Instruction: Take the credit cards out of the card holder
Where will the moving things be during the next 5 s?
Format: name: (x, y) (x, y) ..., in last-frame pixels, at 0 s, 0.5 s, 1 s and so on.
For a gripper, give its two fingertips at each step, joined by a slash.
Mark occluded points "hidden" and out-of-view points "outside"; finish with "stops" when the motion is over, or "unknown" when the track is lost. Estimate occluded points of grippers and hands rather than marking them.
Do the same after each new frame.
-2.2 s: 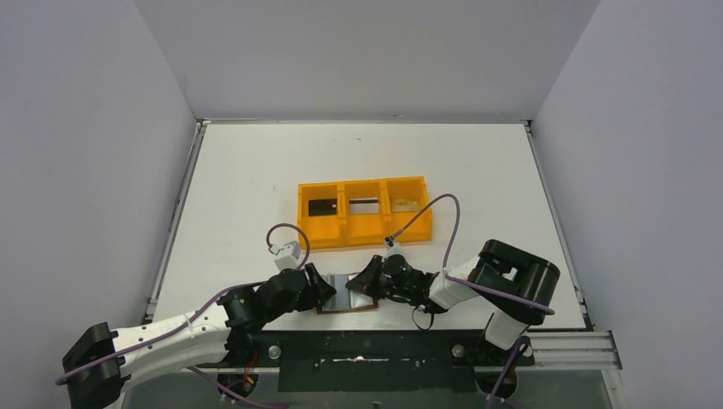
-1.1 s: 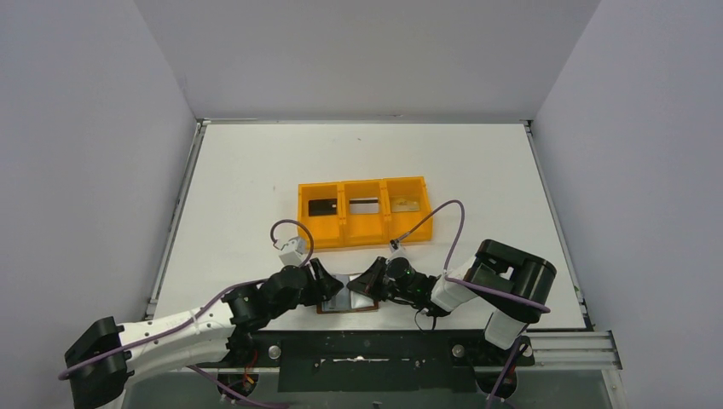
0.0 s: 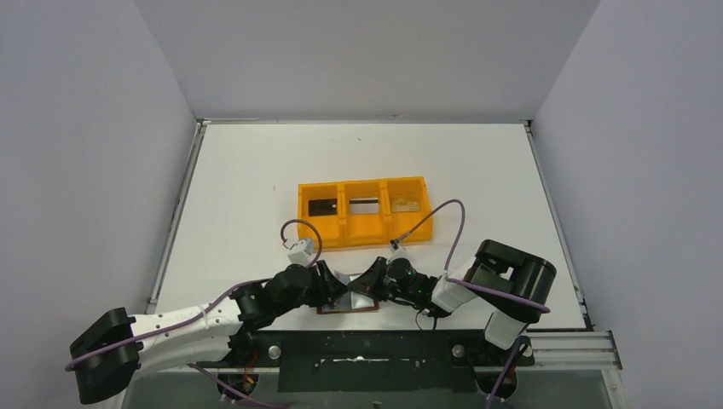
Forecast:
robot's left gripper: (339, 290)/(348, 288) (352, 287)/(360, 287) (364, 289)/(374, 288) (351, 279)/(362, 278) (339, 283)/(350, 280) (347, 287)/(357, 286) (351, 289)/(362, 288) (353, 289)/(363, 287) (354, 291)/(362, 289) stops
robot's right gripper: (349, 287)/(349, 287) (358, 281)/(364, 284) (389, 265)/(395, 268) (385, 275)/(388, 276) (363, 281)/(366, 281) (372, 288)/(375, 288) stops

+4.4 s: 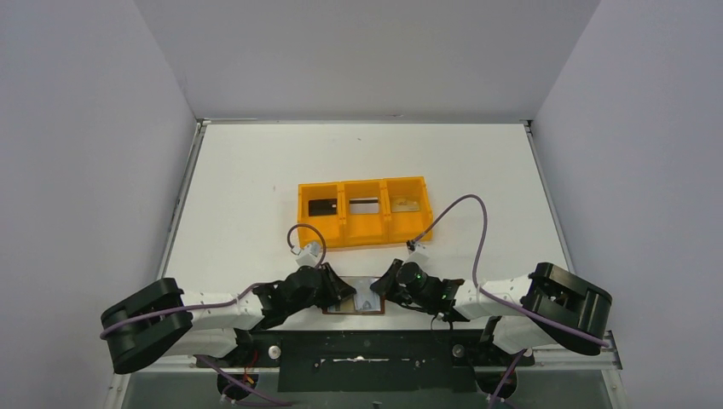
silver credit card: (366, 295) (365, 295) (363, 295) (359, 295) (357, 295) (355, 294) (348, 292) (336, 288) (335, 289) (334, 284) (334, 277)
robot's left gripper: (352, 293)/(355, 291) (353, 293)/(356, 291) (356, 292)/(358, 291) (355, 291)/(355, 291) (349, 292)/(349, 292) (349, 292)/(349, 292) (340, 288)/(340, 288) (331, 283)/(331, 283) (329, 284)/(329, 284) (329, 284)/(329, 284) (331, 277)/(331, 277)
robot's right gripper: (372, 288)/(373, 288) (372, 288)/(373, 289) (372, 289)/(373, 289) (373, 290)/(374, 290) (377, 290)/(378, 290) (364, 284)/(365, 284) (369, 288)/(370, 288) (358, 272)/(361, 273) (353, 284)/(356, 284) (363, 283)/(367, 283) (352, 266)/(363, 266)

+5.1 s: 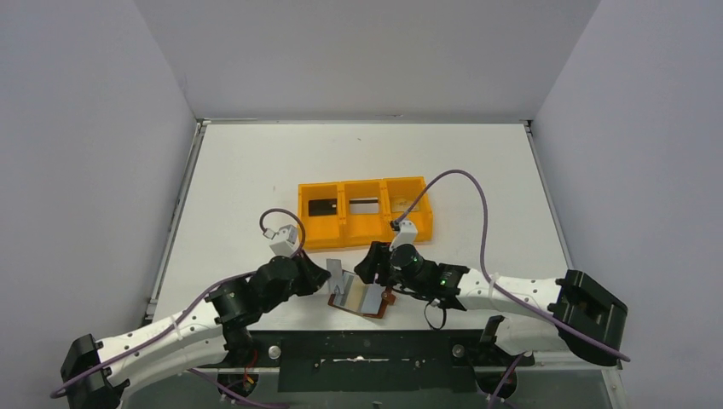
silver credit card: (334, 276) (336, 259) (340, 264) (342, 267) (346, 267) (370, 240) hidden hidden hidden hidden hidden
robot's left gripper: (330, 273)/(330, 273) (329, 256)/(329, 256) (336, 264)/(336, 264) (335, 263)/(335, 263) (330, 262)/(334, 262) (312, 262)/(324, 259) (317, 273)/(329, 271) (312, 276)/(325, 273) (303, 275)/(316, 270) (300, 272)/(313, 267) (299, 271)/(312, 265)
robot's right gripper: (357, 268)/(372, 268) (354, 265)/(367, 265) (347, 266)/(355, 264) (347, 267)/(348, 266) (350, 266)/(350, 266) (372, 238)/(372, 238) (382, 225)/(382, 225) (362, 210)/(362, 210) (363, 213)/(363, 213) (364, 206)/(364, 206) (361, 200)/(361, 199)

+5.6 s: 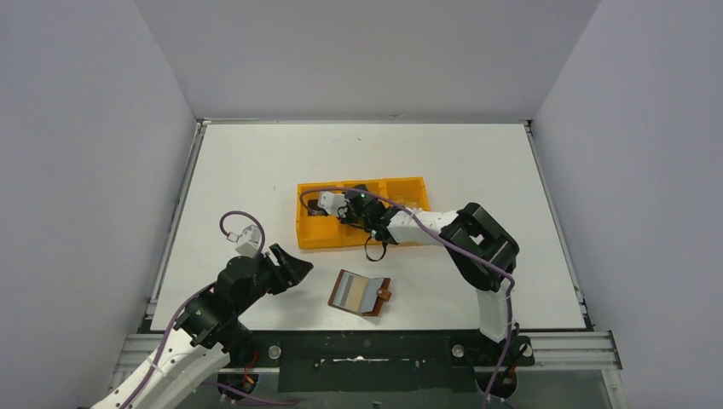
robot's left gripper: (299, 270)/(311, 264) (299, 270)/(311, 264) (299, 270)/(312, 265) (297, 268)/(311, 262) (294, 266)/(307, 258) (321, 277)/(332, 274) (333, 291)/(344, 290) (339, 289)/(347, 288) (342, 289)/(349, 289) stops
robot's right gripper: (359, 205)/(361, 200) (361, 210)/(363, 202) (351, 198)/(365, 183) (330, 280)/(346, 275) (346, 300)/(362, 299) (359, 296)/(373, 295) (360, 290)/(370, 290) (361, 290)/(362, 290) (365, 292)/(366, 292) (359, 291)/(362, 291) (354, 291)/(361, 291)

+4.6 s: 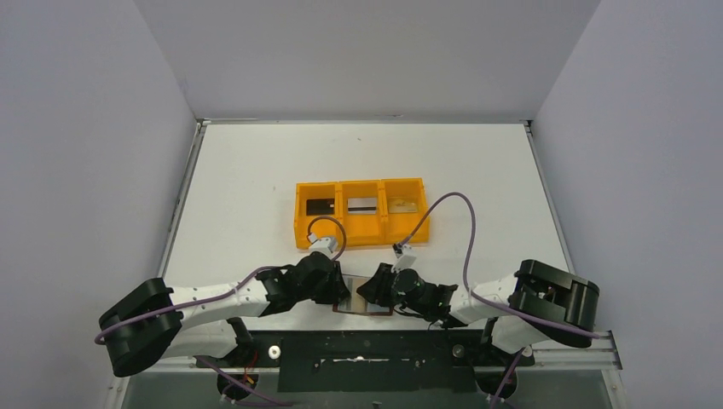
robot's left gripper: (346, 294)/(350, 294) (346, 294)/(347, 294) (347, 294)/(347, 294) (342, 292)/(344, 292) (339, 290)/(343, 290) (335, 288)/(341, 288) (317, 281)/(324, 278) (309, 285)/(318, 282) (307, 286)/(316, 282) (308, 287)/(318, 284) (321, 284)/(330, 281)
robot's right gripper: (358, 291)/(362, 291) (356, 290)/(365, 291) (361, 293)/(366, 293) (367, 293)/(367, 293) (366, 294)/(366, 294) (351, 288)/(360, 290) (351, 292)/(364, 289) (342, 301)/(358, 295) (344, 297)/(348, 295) (349, 293)/(349, 293) (356, 291)/(356, 291)

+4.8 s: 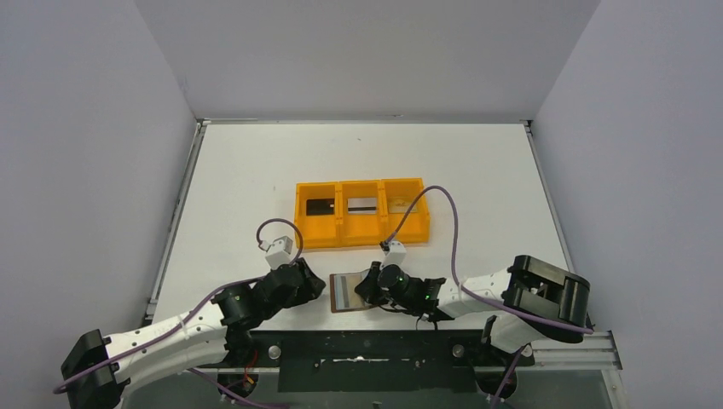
robot's left gripper: (315, 286)/(324, 283) (329, 285)/(338, 282) (343, 290)/(350, 289) (343, 290)/(346, 290) (343, 288)/(345, 288) (358, 290)/(367, 289) (371, 285)/(380, 285) (356, 280)/(366, 279) (325, 277)/(338, 274) (322, 280)/(336, 276) (336, 287)/(350, 285)
robot's right gripper: (356, 290)/(356, 290) (355, 290)/(355, 290) (354, 288)/(354, 288) (363, 279)/(369, 280) (368, 286)/(374, 286) (375, 289)/(378, 290) (386, 283)/(389, 284) (380, 279)/(384, 280) (368, 269)/(377, 268) (366, 276)/(374, 275) (370, 285)/(378, 284)

